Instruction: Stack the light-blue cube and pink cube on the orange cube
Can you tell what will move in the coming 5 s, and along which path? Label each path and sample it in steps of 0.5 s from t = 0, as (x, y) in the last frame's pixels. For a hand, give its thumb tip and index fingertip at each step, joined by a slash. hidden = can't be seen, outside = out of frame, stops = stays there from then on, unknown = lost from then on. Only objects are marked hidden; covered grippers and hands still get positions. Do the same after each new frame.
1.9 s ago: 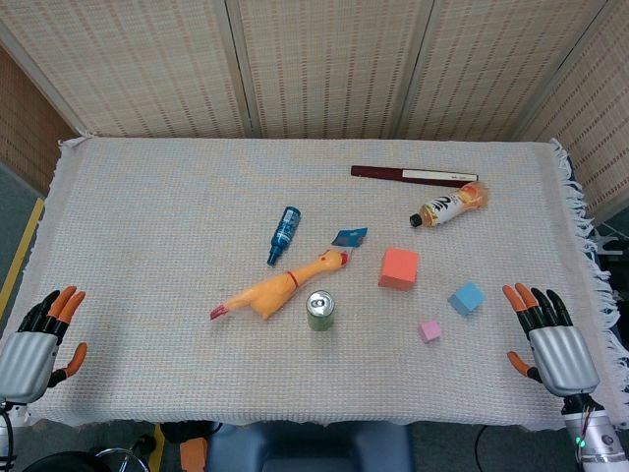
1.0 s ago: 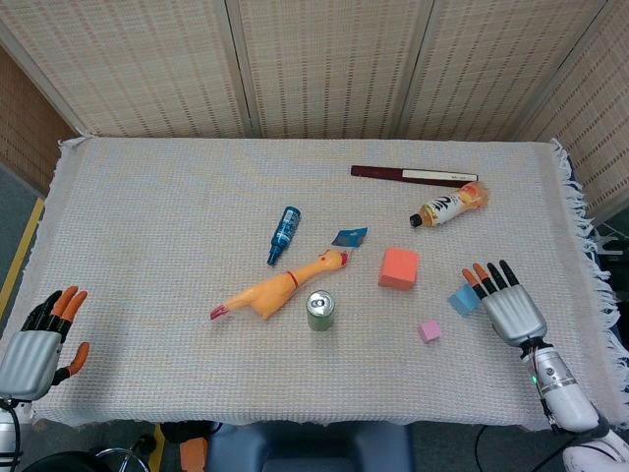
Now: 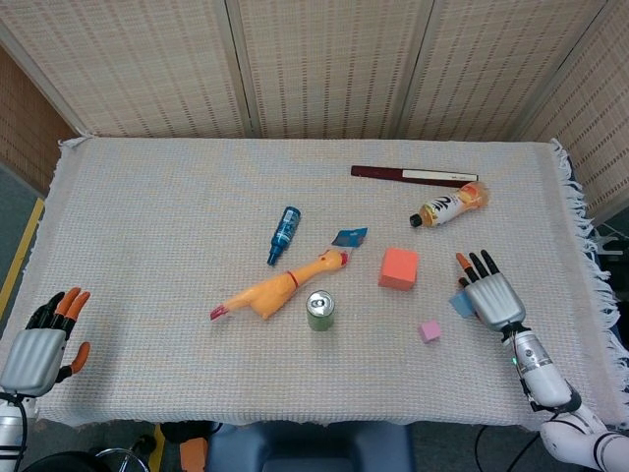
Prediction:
light-blue cube: (467, 301) (466, 298) (462, 278) (429, 267) (409, 260) stops
left robot hand: (86, 344)/(88, 294) (86, 346)/(89, 296) (98, 358)/(105, 307) stops
right robot hand: (478, 316)/(462, 282) (477, 312)/(466, 277) (466, 292)/(468, 260) (435, 283)/(435, 249) (414, 277)/(414, 242) stops

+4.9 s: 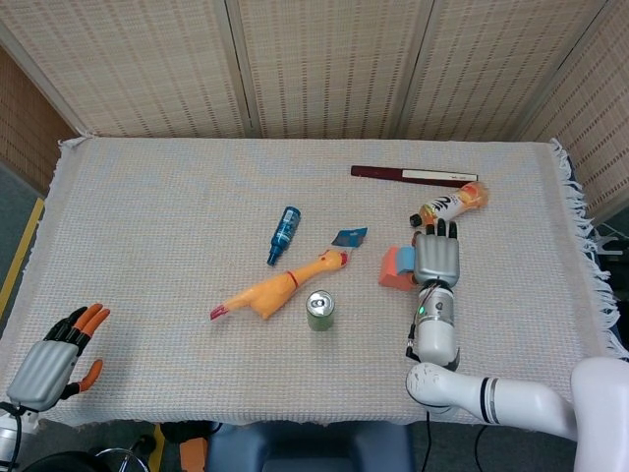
pink cube: hidden hidden hidden (429, 331) (429, 331) (429, 331) (428, 329) (421, 312) (412, 278) (408, 257) (409, 252)
left robot hand: (99, 361)/(108, 311) (99, 361)/(108, 310) (100, 361)/(109, 311) (101, 362)/(111, 312) (102, 364)/(112, 313) (102, 364)/(112, 314) (97, 360)/(110, 313) (94, 357)/(109, 312) (94, 355)/(108, 311) (90, 353)/(104, 308) (89, 351)/(103, 307)
right robot hand: (415, 278)/(415, 242) (414, 280)/(413, 231) (421, 296)/(417, 244) (432, 322)/(421, 269) (441, 347)/(423, 305) (439, 347)/(424, 313) (434, 342)/(421, 313) (426, 323)/(414, 296) (418, 290)/(406, 262) (413, 268)/(403, 242) (414, 264)/(404, 238)

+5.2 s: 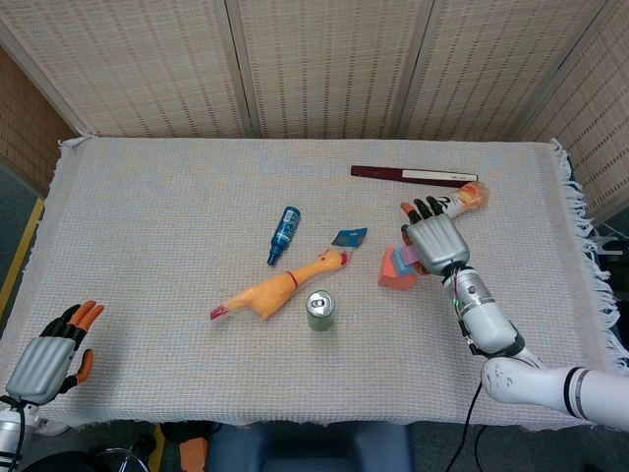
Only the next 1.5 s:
right robot hand: (417, 265)/(406, 240) (417, 265)/(406, 240) (417, 266)/(406, 242) (416, 261)/(400, 228)

